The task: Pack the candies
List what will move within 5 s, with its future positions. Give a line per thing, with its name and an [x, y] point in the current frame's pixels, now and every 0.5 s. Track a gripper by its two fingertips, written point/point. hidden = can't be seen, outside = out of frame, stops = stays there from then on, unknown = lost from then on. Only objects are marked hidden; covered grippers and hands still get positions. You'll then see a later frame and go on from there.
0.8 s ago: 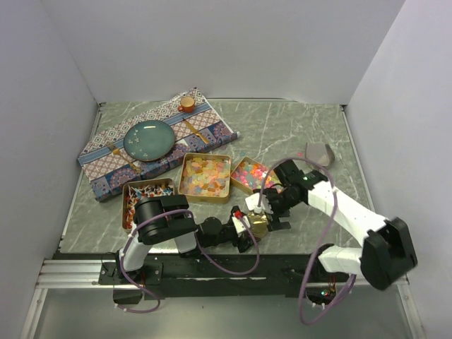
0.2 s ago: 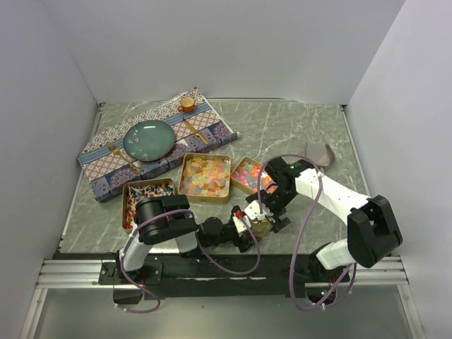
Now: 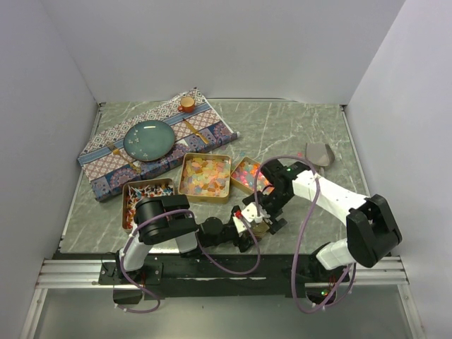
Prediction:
robot's right gripper: [266, 231]/[249, 213] [262, 233]/[252, 214] [255, 234]/[254, 213] [275, 242]/[269, 218] [279, 229]/[273, 205] [269, 228]/[253, 209] [269, 230]/[254, 211] [284, 239]/[272, 217] [272, 225]/[260, 204] [265, 230]/[250, 212] [261, 231]/[254, 209]

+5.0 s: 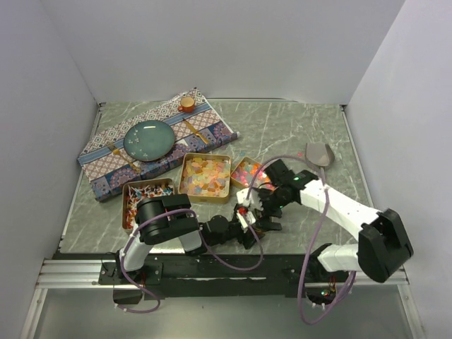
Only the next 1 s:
robot's right gripper: [262, 230]/[257, 207] [256, 208]/[256, 208] [254, 218]/[254, 218]

